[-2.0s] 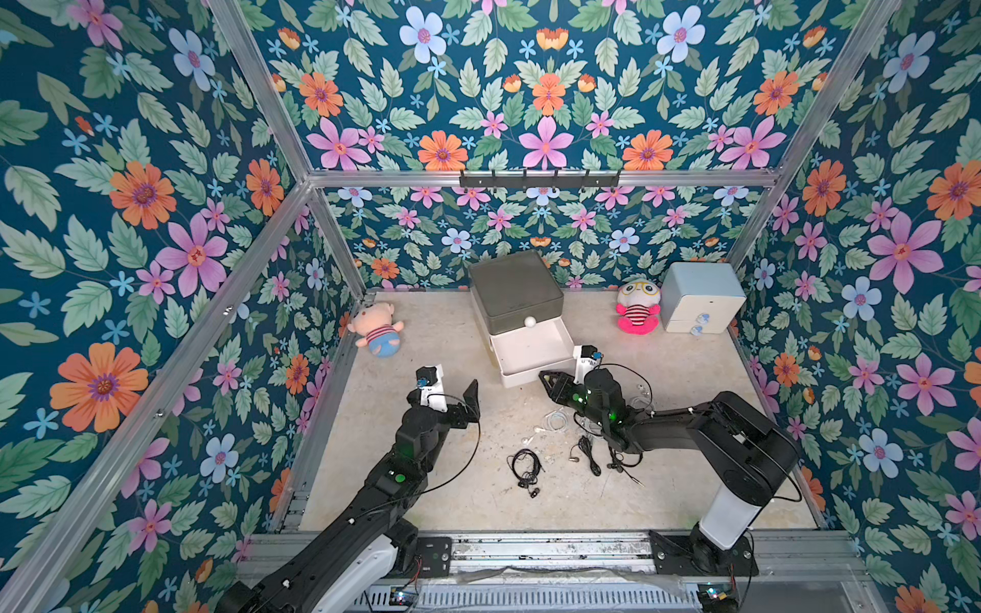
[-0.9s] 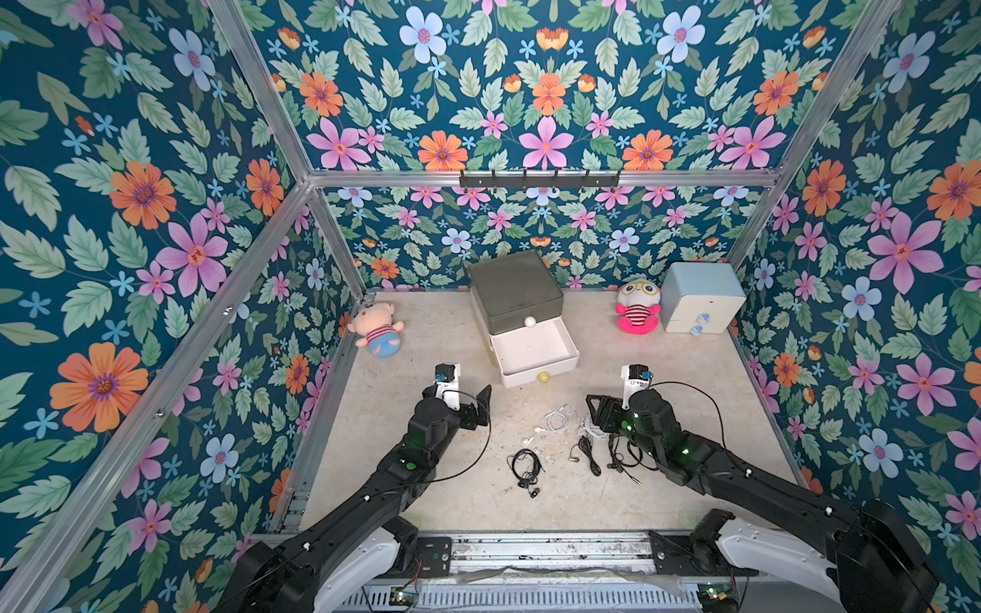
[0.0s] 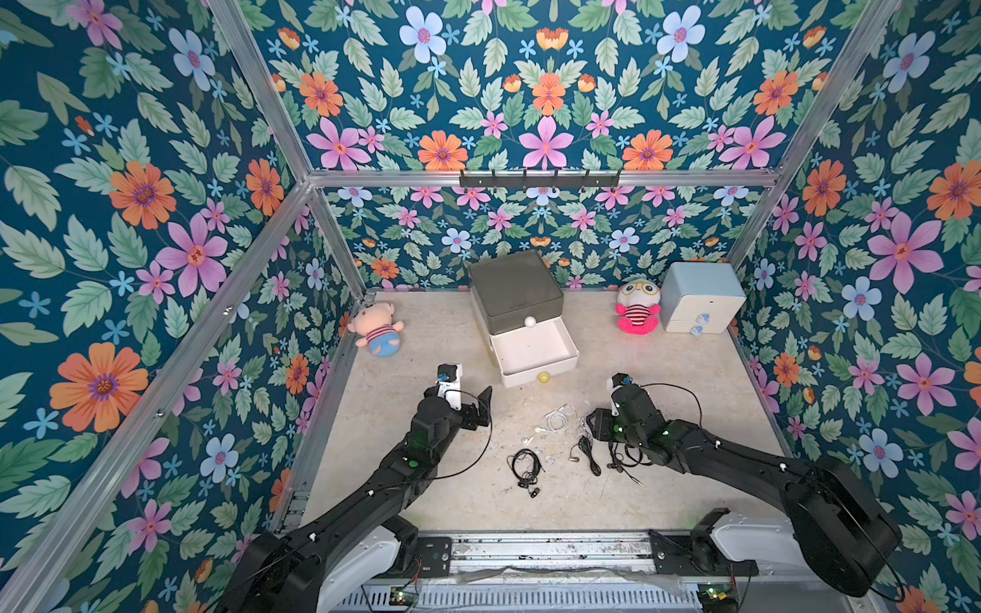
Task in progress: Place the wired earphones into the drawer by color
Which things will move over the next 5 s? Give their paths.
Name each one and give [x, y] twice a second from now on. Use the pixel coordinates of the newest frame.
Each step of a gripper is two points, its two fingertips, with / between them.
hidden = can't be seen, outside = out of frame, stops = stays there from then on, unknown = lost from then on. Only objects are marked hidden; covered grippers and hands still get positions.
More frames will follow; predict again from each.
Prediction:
white wired earphones: [592, 425] [592, 425] [592, 424] [594, 420] [606, 402] [601, 364] [568, 340] [536, 340] [527, 344] stops
right gripper: [592, 432]/[587, 417] [587, 429]/[583, 417] [588, 427]/[585, 418] [591, 421]/[589, 415] [601, 401]/[599, 394] [593, 366]/[592, 360] [559, 342]/[559, 336] [529, 339]/[529, 333] [524, 343]/[525, 337] [528, 351]/[525, 338] [548, 359]/[543, 342]

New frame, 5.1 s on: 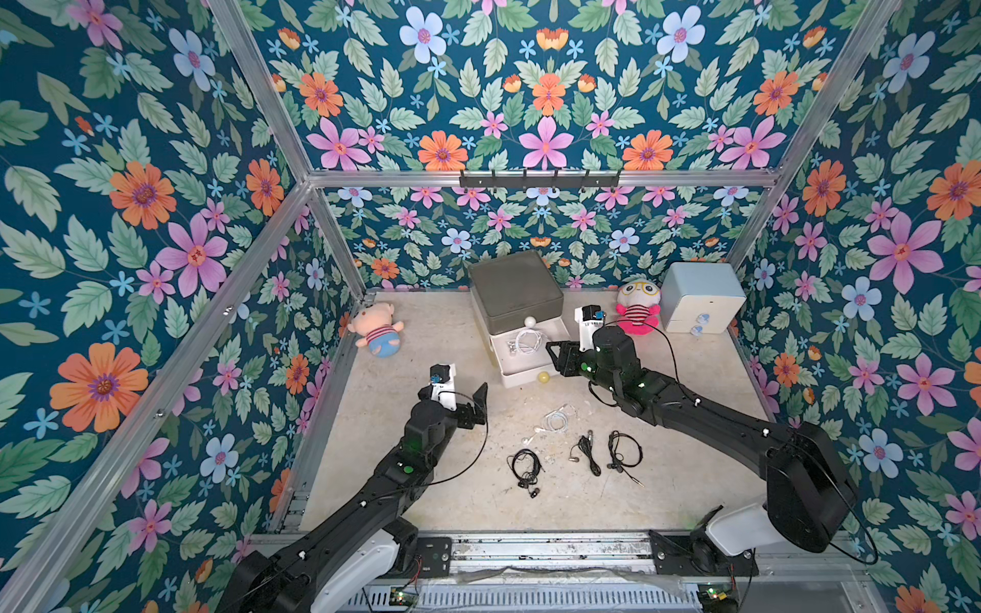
white wired earphones: [550, 423] [550, 423] [550, 423] [550, 423] [550, 423] [550, 423] [555, 419] [560, 399] [557, 366] [543, 340] [529, 340]
right gripper: [552, 360]/[547, 343] [562, 392]/[556, 375] [569, 423]/[563, 406] [563, 431]/[559, 414] [561, 432]/[558, 417] [560, 429]/[558, 420] [564, 424]/[563, 418] [573, 406]/[572, 399] [571, 375]/[571, 368] [556, 348]/[556, 342] [543, 346]/[543, 340]

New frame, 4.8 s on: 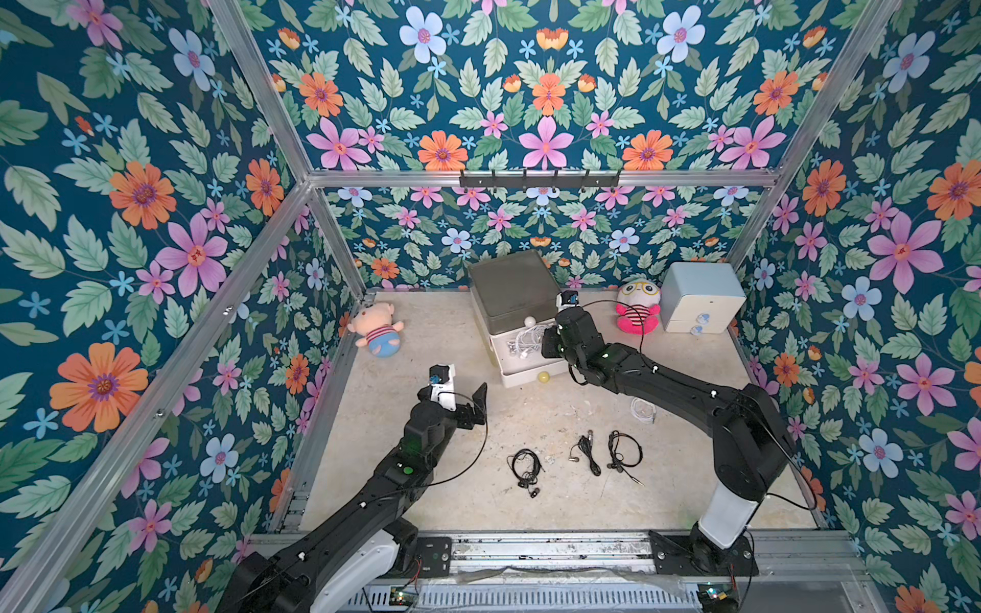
left gripper: [438, 380]/[486, 383] [438, 380]/[486, 383] [438, 380]/[486, 383] [441, 381]/[489, 386] [450, 382]/[497, 391] [461, 383]/[507, 396] [463, 383]/[509, 396] [462, 383]/[508, 395] [460, 383]/[506, 394] stops
right gripper: [544, 345]/[544, 339] [540, 347]/[540, 341] [538, 353]/[538, 337] [552, 353]/[550, 333] [585, 366]/[581, 346] [625, 403]/[623, 385] [628, 411]/[627, 392] [624, 409]/[624, 397] [624, 406]/[626, 400] [629, 402]/[631, 396] [611, 382]/[612, 375]

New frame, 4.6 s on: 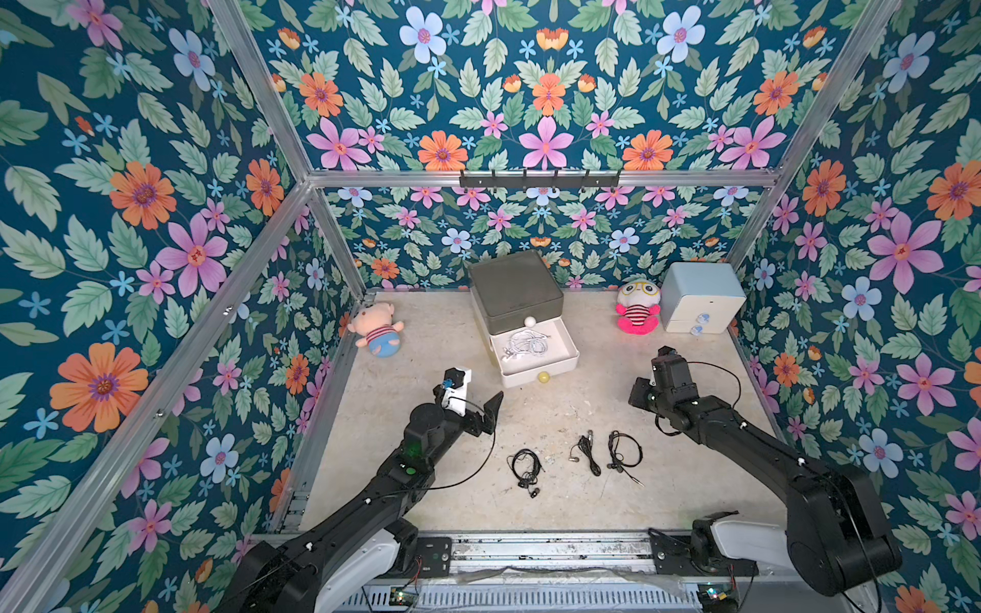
white wired earphones: hidden hidden [578, 337] [562, 340] [540, 344] [533, 349] stops
left gripper: [455, 382]/[503, 391] [453, 382]/[501, 390] [451, 382]/[499, 390] [450, 382]/[497, 389] [447, 382]/[495, 387] [437, 382]/[485, 385] [423, 386]/[471, 385] stops
right gripper: [630, 402]/[632, 395] [606, 377]/[607, 370] [583, 352]/[583, 346] [561, 340]/[561, 334] [546, 339]/[545, 332] [547, 349]/[543, 335] [553, 373]/[547, 359] [548, 383]/[546, 374] [539, 380]/[541, 374] [537, 377]/[539, 372] [535, 372]/[537, 367]

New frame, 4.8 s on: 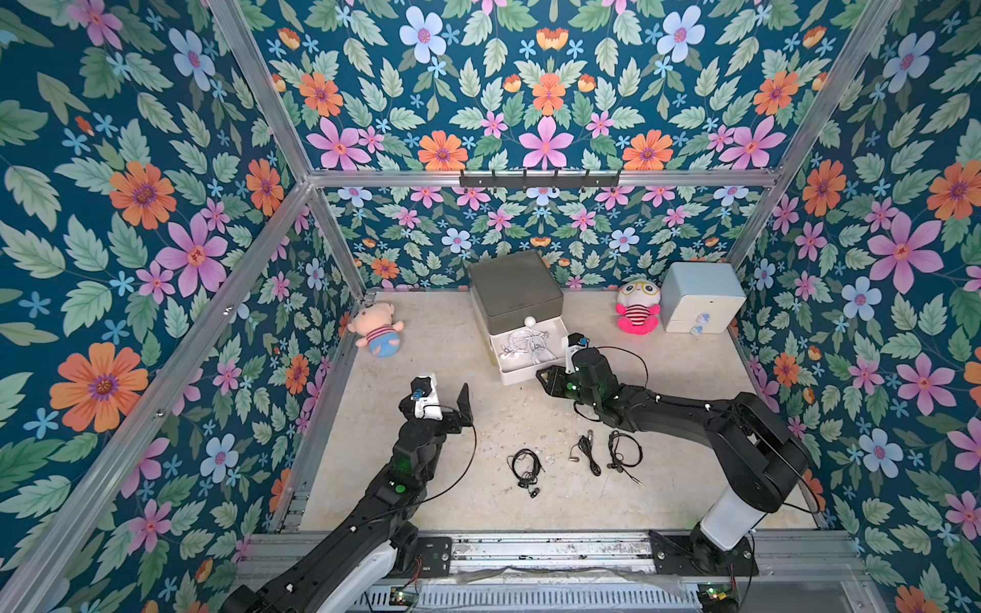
white drawer with yellow knob: [530, 346] [528, 341] [526, 336] [524, 331] stops
right gripper: [537, 375]/[538, 371] [533, 367]/[535, 362] [529, 359]/[532, 353] [526, 351]/[529, 345] [524, 346]/[527, 340] [526, 346]/[527, 339] [536, 361]/[535, 350] [532, 360]/[534, 350] [528, 357]/[533, 349] stops

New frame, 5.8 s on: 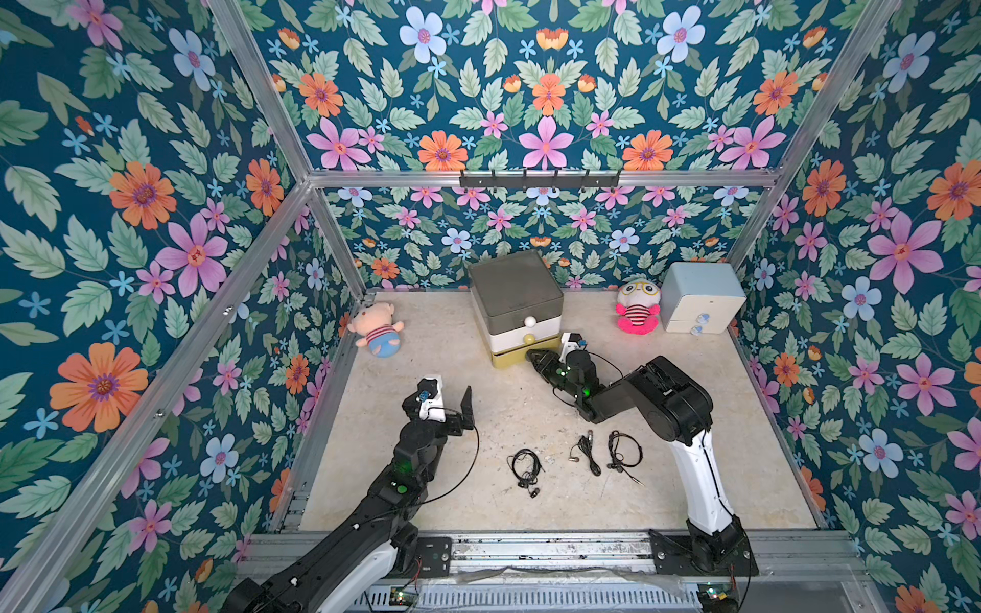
yellow drawer with grey knob: [521, 342] [524, 348] [529, 357] [532, 363] stops
left gripper: [422, 388]/[469, 385] [422, 388]/[469, 385] [422, 388]/[469, 385] [422, 388]/[469, 385] [422, 388]/[469, 385] [423, 384]/[470, 381] [441, 387]/[487, 389] [474, 410]/[511, 418] [502, 443]/[526, 454] [511, 454]/[527, 467] [517, 457]/[530, 470]
right gripper: [527, 357]/[532, 351] [529, 363]/[535, 359] [533, 374]/[538, 368] [538, 385]/[542, 379] [539, 391]/[544, 385] [546, 395]/[552, 387] [573, 400]/[574, 385] [604, 405]/[600, 384] [618, 411]/[616, 388] stops

